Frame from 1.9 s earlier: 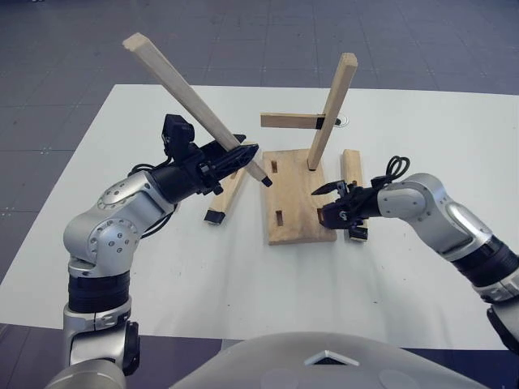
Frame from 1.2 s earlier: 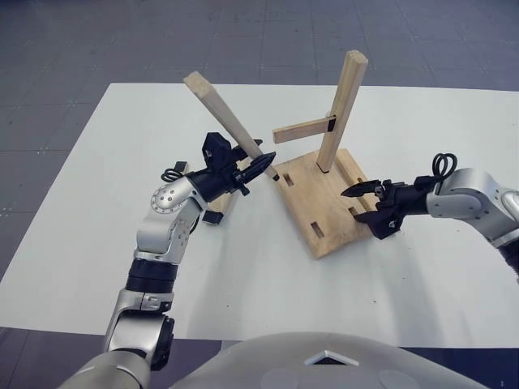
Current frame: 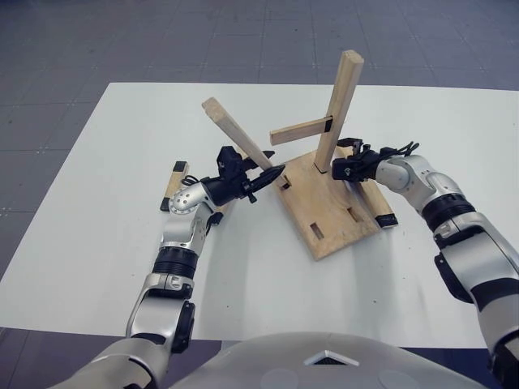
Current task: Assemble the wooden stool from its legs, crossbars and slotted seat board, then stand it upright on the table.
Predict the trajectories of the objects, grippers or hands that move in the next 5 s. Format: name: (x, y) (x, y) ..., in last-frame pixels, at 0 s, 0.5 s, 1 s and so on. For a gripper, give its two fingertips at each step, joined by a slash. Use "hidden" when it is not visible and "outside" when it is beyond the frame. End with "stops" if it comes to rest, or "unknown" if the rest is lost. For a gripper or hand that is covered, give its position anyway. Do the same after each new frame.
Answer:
slotted wooden seat board: (324, 202) (315, 205) (309, 207) (307, 207) (306, 208) (302, 206) (296, 201) (294, 198) stops
long wooden stool leg: (246, 143) (240, 141) (233, 132) (233, 141) (229, 144) (226, 145) (225, 143) (224, 142) (220, 139) (223, 137) (225, 135)
long wooden stool leg: (338, 111) (333, 113) (331, 115) (327, 116) (321, 117) (312, 115) (301, 110) (292, 109) (289, 108) (293, 108) (296, 108)
short wooden crossbar: (301, 130) (295, 132) (291, 131) (287, 132) (282, 134) (275, 134) (265, 131) (260, 131) (259, 131) (263, 130) (265, 129)
left gripper: (274, 152)/(285, 166) (270, 150)/(281, 163) (264, 143)/(275, 154) (265, 152)/(273, 167) (262, 155)/(269, 170) (258, 156)/(266, 171) (253, 153)/(262, 168) (249, 152)/(260, 164) (245, 151)/(257, 160) (248, 149)/(259, 159) (250, 149)/(261, 159)
right gripper: (334, 173)/(337, 143) (330, 174)/(331, 146) (327, 177)/(327, 148) (324, 178)/(323, 150) (321, 179)/(319, 152) (313, 177)/(313, 149) (302, 173)/(305, 143) (303, 191)/(304, 163) (303, 190)/(305, 162) stops

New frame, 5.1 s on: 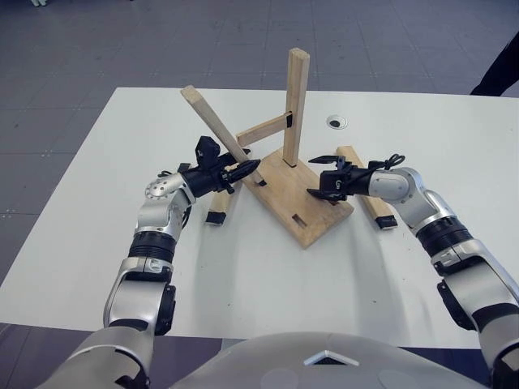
slotted wooden seat board: (297, 196) (298, 194) (298, 193) (298, 192) (299, 192) (301, 192) (302, 192) (308, 195) (315, 201) (315, 203) (315, 205)
long wooden stool leg: (224, 136) (230, 127) (230, 128) (230, 129) (231, 129) (232, 128) (236, 126) (245, 127) (252, 130) stops
long wooden stool leg: (296, 108) (302, 105) (302, 104) (301, 104) (301, 103) (302, 103) (307, 103) (318, 105) (330, 109) stops
short wooden crossbar: (264, 130) (270, 126) (269, 124) (269, 123) (269, 124) (271, 125) (274, 124) (285, 125) (294, 130) stops
left gripper: (250, 150)/(261, 160) (255, 146)/(264, 156) (255, 146)/(264, 156) (255, 146)/(265, 156) (256, 146)/(265, 156) (257, 146)/(267, 156) (260, 145)/(270, 156) (268, 147)/(277, 159) (275, 151)/(284, 164) stops
right gripper: (307, 190)/(308, 161) (308, 188)/(310, 160) (299, 159)/(301, 124) (288, 136)/(290, 96) (270, 133)/(269, 107) (256, 129)/(253, 115) (260, 127)/(258, 115) (264, 133)/(262, 121) (268, 138)/(267, 126) stops

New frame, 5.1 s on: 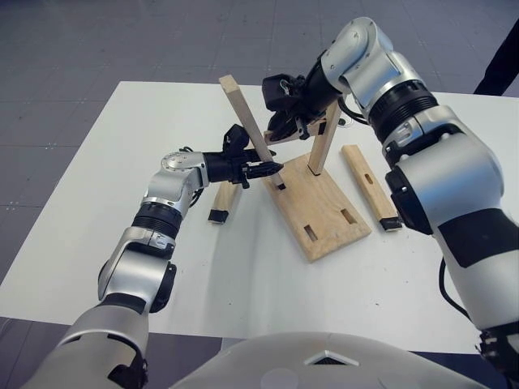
slotted wooden seat board: (315, 206) (315, 206) (315, 206) (316, 205) (322, 199) (323, 197) (324, 197) (323, 197) (322, 198) (321, 201) (321, 208)
long wooden stool leg: (252, 133) (254, 132) (256, 134) (258, 134) (264, 137) (265, 141) (265, 142) (265, 142) (265, 142) (263, 142) (260, 143)
left gripper: (277, 153)/(284, 166) (277, 153)/(284, 166) (278, 156)/(285, 169) (279, 157)/(287, 168) (281, 158)/(292, 167) (281, 161)/(294, 170) (281, 161)/(294, 170) (281, 161)/(293, 170) (280, 161)/(292, 170) (280, 163)/(291, 173) (279, 165)/(290, 178)
right gripper: (269, 140)/(268, 129) (269, 140)/(268, 128) (269, 139)/(268, 126) (278, 131)/(275, 115) (305, 102)/(308, 95) (286, 120)/(289, 116) (262, 60)/(264, 52) (314, 43)/(319, 36) (349, 54)/(356, 49) (330, 85)/(335, 79) (325, 106)/(330, 100)

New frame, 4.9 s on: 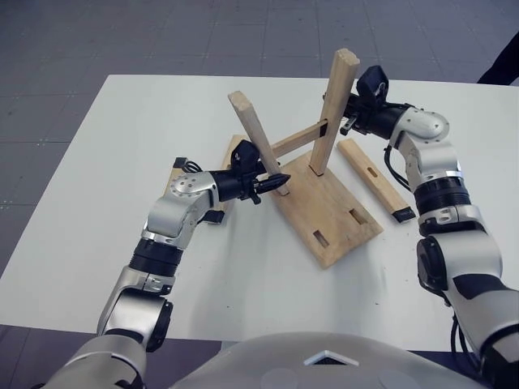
slotted wooden seat board: (321, 207) (320, 209) (319, 210) (306, 211) (289, 211) (289, 211) (290, 212) (292, 214) (294, 215) (297, 211) (296, 180)
long wooden stool leg: (259, 143) (262, 143) (262, 142) (262, 133) (264, 121) (264, 121) (265, 121) (266, 123) (268, 126) (268, 126) (257, 100)
long wooden stool leg: (333, 112) (334, 116) (334, 118) (338, 124) (344, 133) (344, 133) (345, 133) (347, 134) (348, 135) (346, 132) (329, 98)
short wooden crossbar: (298, 139) (300, 141) (300, 142) (301, 140) (302, 139) (302, 139) (303, 140) (305, 141) (307, 143) (307, 139) (294, 109)
left gripper: (280, 164)/(290, 176) (276, 170)/(290, 186) (267, 180)/(284, 198) (245, 173)/(265, 188) outside outside outside (187, 105)/(212, 118) (247, 211)/(262, 226) (261, 219)/(277, 235) (251, 177)/(268, 189)
right gripper: (323, 97)/(328, 92) (334, 140)/(339, 135) (340, 174)/(344, 170) (339, 190)/(342, 186) (338, 189)/(342, 186) (335, 189)/(339, 186) (334, 192)/(338, 188) (335, 194)/(339, 190) (325, 224)/(328, 219) (314, 232)/(315, 227) (318, 170)/(323, 164)

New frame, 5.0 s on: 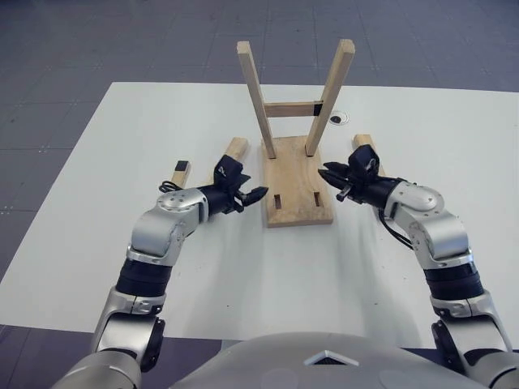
wooden crossbar with black ends: (177, 186) (177, 186) (177, 186) (179, 185) (211, 139) (282, 145) (285, 147) (298, 148) (347, 145) (397, 141) (388, 142)
left gripper: (251, 177)/(268, 189) (198, 189)/(216, 196) (158, 198)/(175, 201) (168, 194)/(181, 195) (200, 152)/(213, 158) (262, 159)/(275, 169) (266, 159)/(279, 170) (267, 159)/(280, 171) (249, 156)/(267, 168) (232, 152)/(254, 166) (235, 153)/(257, 167)
right gripper: (318, 170)/(323, 164) (335, 166)/(347, 159) (348, 162)/(365, 156) (346, 164)/(363, 156) (312, 172)/(319, 170) (287, 125)/(298, 122) (288, 126)/(298, 123) (298, 126)/(308, 124) (349, 125)/(359, 124) (400, 123)/(409, 123) (389, 123)/(399, 124)

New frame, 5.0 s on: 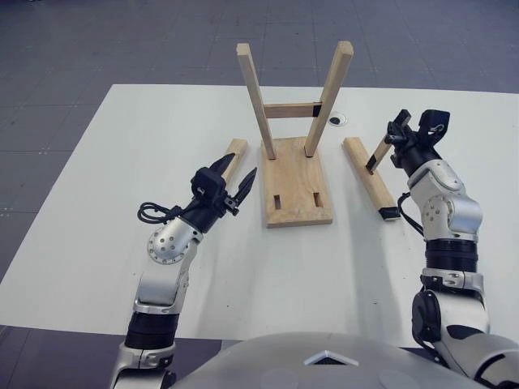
wooden crossbar with black ends: (388, 142) (393, 144) (384, 146) (380, 149) (382, 151) (381, 149) (380, 149) stops
right gripper: (389, 123)/(399, 124) (394, 126)/(404, 126) (383, 128)/(394, 128) (379, 133)/(391, 133) (376, 147)/(391, 145) (393, 104)/(417, 103) (410, 36)/(437, 38) (395, 23)/(418, 26) (393, 54)/(415, 55) (404, 30)/(427, 34) (385, 144)/(409, 142)

